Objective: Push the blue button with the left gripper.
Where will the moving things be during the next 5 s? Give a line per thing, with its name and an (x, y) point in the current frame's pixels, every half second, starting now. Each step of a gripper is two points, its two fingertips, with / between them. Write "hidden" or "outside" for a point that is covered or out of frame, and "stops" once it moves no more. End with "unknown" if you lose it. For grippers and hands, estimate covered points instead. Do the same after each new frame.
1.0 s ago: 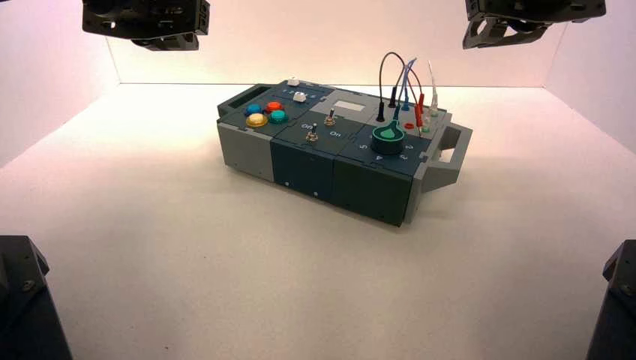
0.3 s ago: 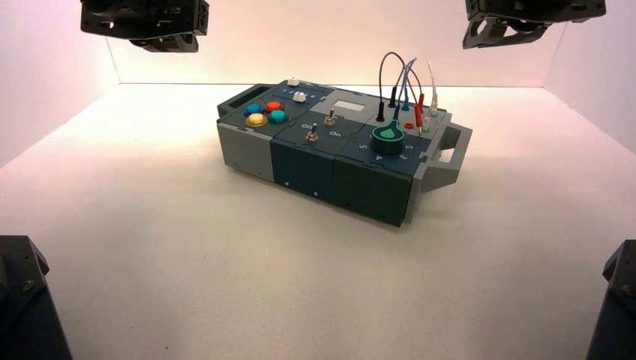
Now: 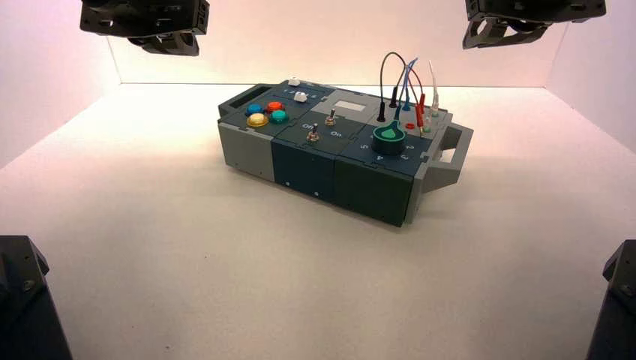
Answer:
robot's left gripper: (195, 48)/(195, 48) (220, 57)/(220, 57) (246, 81)/(246, 81) (250, 86)/(250, 86) (255, 93)/(255, 93) (256, 93)/(256, 93) (260, 102)/(260, 102) (261, 100)/(262, 100) (257, 81)/(257, 81) (245, 55)/(245, 55) (237, 51)/(237, 51)

